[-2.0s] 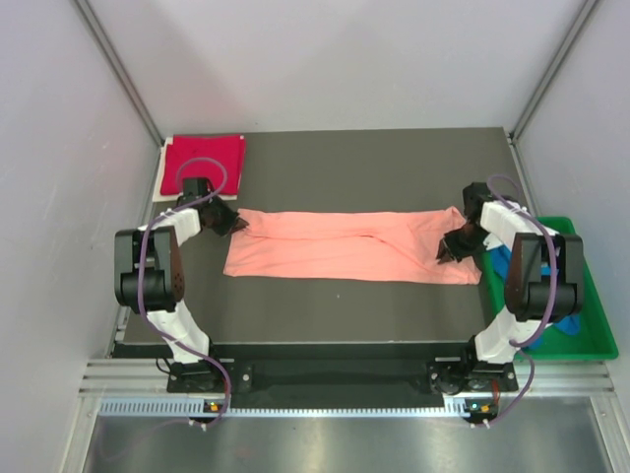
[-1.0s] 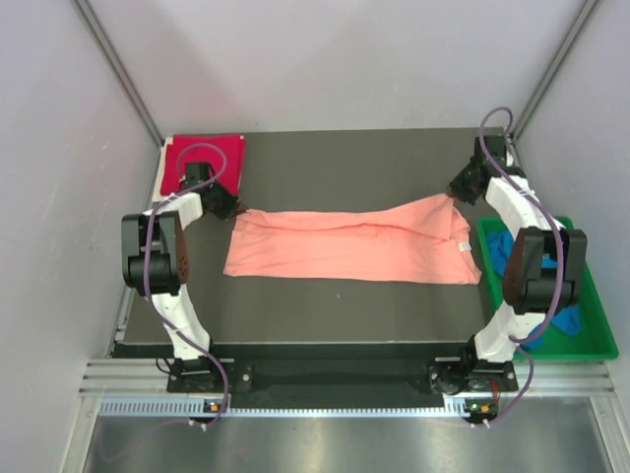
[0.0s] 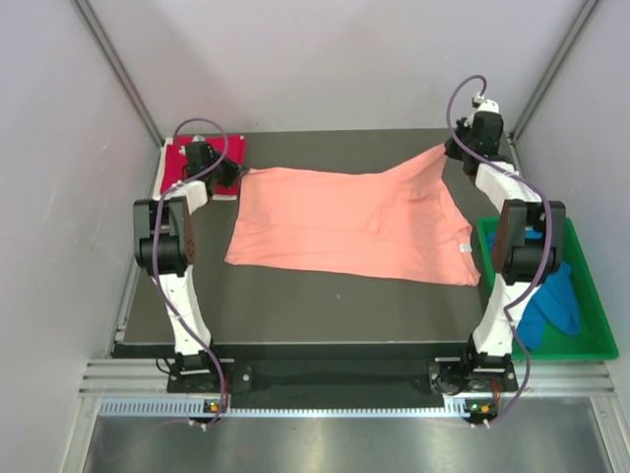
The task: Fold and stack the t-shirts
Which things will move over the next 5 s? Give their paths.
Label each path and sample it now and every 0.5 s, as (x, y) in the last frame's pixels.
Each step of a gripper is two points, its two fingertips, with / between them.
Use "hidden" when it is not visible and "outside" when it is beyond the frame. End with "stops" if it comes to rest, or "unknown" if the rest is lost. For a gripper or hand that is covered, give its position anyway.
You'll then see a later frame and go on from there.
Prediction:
salmon pink t-shirt: (357, 220) (357, 220) (356, 222) (356, 228) (355, 235) stops
robot's left gripper: (247, 169)/(247, 169) (246, 168)/(246, 168) (242, 176)/(242, 176) (240, 187)/(240, 187) (239, 208)/(239, 208) (237, 214)/(237, 214) (237, 219)/(237, 219) (232, 220)/(234, 218) (243, 201)/(248, 197) (251, 220)/(255, 216) (249, 220)/(253, 216)
robot's right gripper: (446, 144)/(446, 144) (442, 146)/(442, 146) (444, 157)/(444, 157) (452, 173)/(452, 173) (458, 202)/(458, 202) (460, 218)/(460, 218) (460, 230)/(460, 230) (458, 232)/(466, 234) (437, 211)/(448, 211) (423, 226)/(433, 225) (416, 233)/(422, 232)

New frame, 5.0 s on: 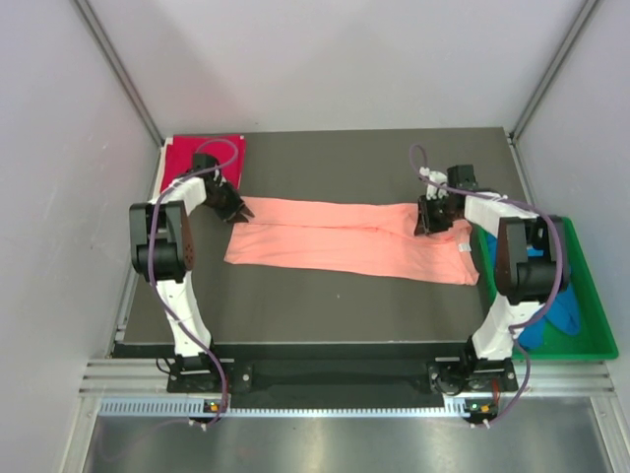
robot's left gripper: (248, 220)/(252, 216) (247, 214)/(252, 210) (253, 220)/(259, 215) (258, 223)/(263, 219) (258, 225)/(264, 221) (265, 225)/(271, 221) (265, 221)/(271, 217) (270, 226)/(275, 222) (285, 235)/(291, 232) (284, 242)/(289, 238) (284, 242)/(289, 238)
robot's right gripper: (415, 234)/(419, 233) (412, 232)/(412, 232) (415, 240)/(415, 240) (415, 246)/(415, 246) (401, 245)/(410, 243) (404, 230)/(417, 227) (393, 238)/(405, 235) (383, 244)/(393, 243) (449, 239)/(456, 242) (448, 267)/(455, 272) (448, 261)/(454, 267)

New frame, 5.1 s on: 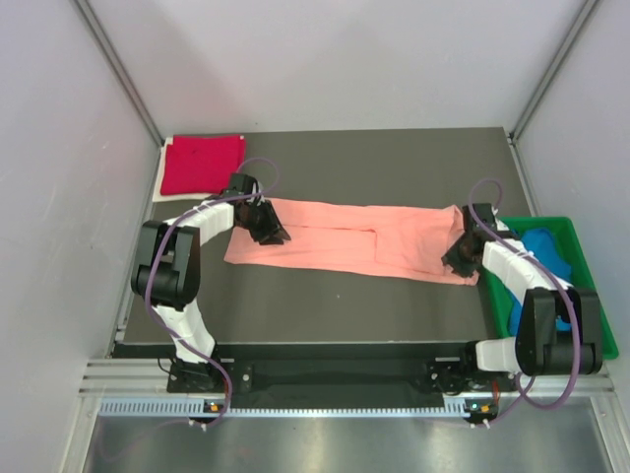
green plastic bin: (548, 288) (548, 288) (548, 288) (548, 288) (548, 288) (548, 288) (548, 288) (542, 283) (530, 273) stops
blue t-shirt: (534, 285) (534, 285) (534, 285) (534, 285) (534, 285) (534, 285) (534, 285) (530, 280) (523, 271) stops
robot's left gripper: (284, 242)/(289, 238) (281, 247)/(286, 244) (280, 247)/(286, 244) (280, 247)/(286, 244) (275, 212)/(281, 208) (269, 207)/(275, 203) (268, 206)/(274, 202) (262, 205)/(268, 201) (254, 206)/(259, 201) (246, 207)/(252, 202) (257, 222)/(263, 217)
robot's right gripper: (448, 264)/(454, 270) (444, 266)/(448, 271) (448, 267)/(448, 267) (447, 273)/(450, 277) (460, 202)/(472, 211) (449, 202)/(459, 206) (455, 207)/(455, 207) (461, 203)/(461, 203) (455, 186)/(455, 186) (449, 191)/(460, 194) (429, 174)/(454, 182)

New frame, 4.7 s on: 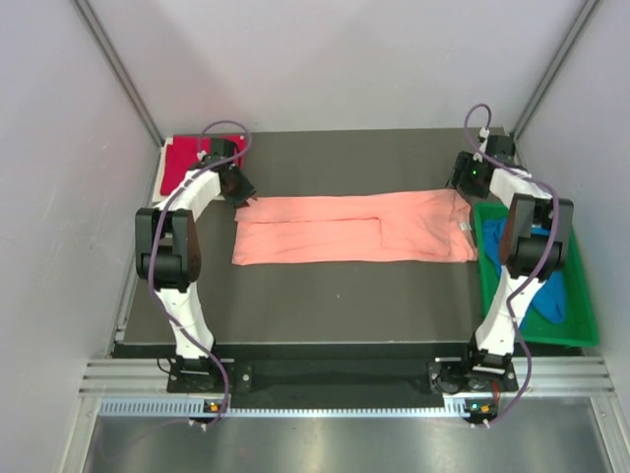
salmon pink t-shirt: (355, 228) (355, 228) (355, 228) (355, 228) (349, 231) (331, 240) (316, 248) stops
robot's left gripper: (248, 204)/(255, 199) (256, 238)/(263, 233) (233, 249)/(242, 243) (234, 269)/(241, 263) (229, 268)/(229, 268) (205, 287)/(205, 287) (174, 298)/(187, 279) (206, 254)/(219, 237) (210, 283)/(223, 267) (200, 284)/(214, 267) (193, 263)/(208, 246)
robot's right gripper: (446, 186)/(464, 192) (415, 174)/(440, 182) (410, 192)/(439, 200) (405, 204)/(434, 212) (407, 206)/(438, 214) (426, 208)/(457, 220) (429, 230)/(452, 246) (434, 259)/(446, 271) (439, 269)/(443, 273) (442, 267)/(442, 268) (448, 268)/(450, 270)

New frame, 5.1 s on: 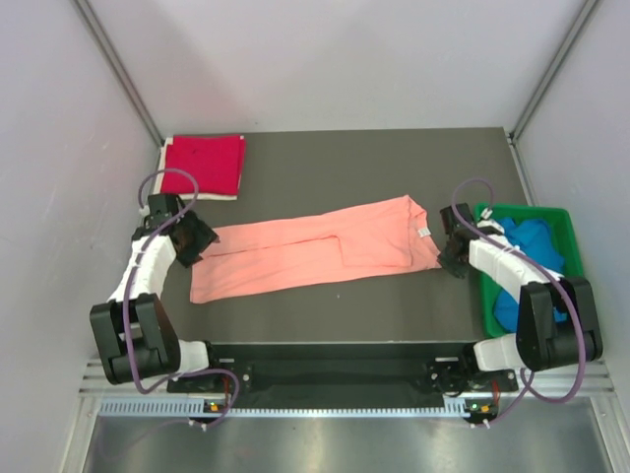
salmon pink t-shirt: (317, 247) (317, 247) (317, 247) (319, 245) (324, 240) (331, 232) (337, 223) (340, 221) stops
robot's left gripper: (202, 258)/(217, 242) (231, 251)/(245, 238) (232, 251)/(246, 238) (228, 248)/(242, 235) (227, 243)/(242, 230) (241, 250)/(257, 240) (264, 279)/(281, 274) (265, 290)/(278, 285) stops
robot's right gripper: (448, 267)/(453, 271) (423, 223)/(433, 233) (411, 220)/(420, 230) (417, 220)/(421, 223) (422, 198)/(422, 198) (409, 157)/(412, 158) (415, 127)/(430, 136) (456, 172)/(466, 181) (449, 184)/(457, 191) (447, 185)/(451, 187) (451, 181)/(451, 181)

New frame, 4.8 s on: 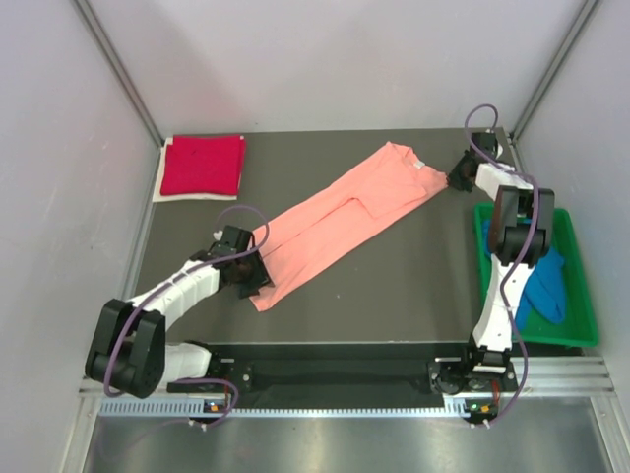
salmon pink t-shirt: (340, 221) (352, 215) (357, 213) (362, 211) (363, 210) (363, 210) (363, 210) (363, 210) (354, 215) (340, 223) (326, 230)
robot's left gripper: (259, 292)/(273, 285) (271, 279)/(286, 271) (270, 253)/(287, 249) (255, 239)/(272, 235) (263, 244)/(263, 244) (245, 266)/(245, 266) (252, 246)/(266, 243) (261, 248)/(266, 247) (258, 250)/(258, 250) (227, 272)/(227, 272) (200, 280)/(214, 273)
robot's right gripper: (450, 184)/(450, 184) (456, 169)/(456, 169) (475, 162)/(479, 166) (454, 141)/(462, 150) (371, 247)/(383, 255) (396, 235)/(407, 243) (404, 224)/(415, 232) (412, 221)/(422, 228) (419, 215)/(431, 222) (430, 191)/(445, 200) (418, 189)/(430, 198)

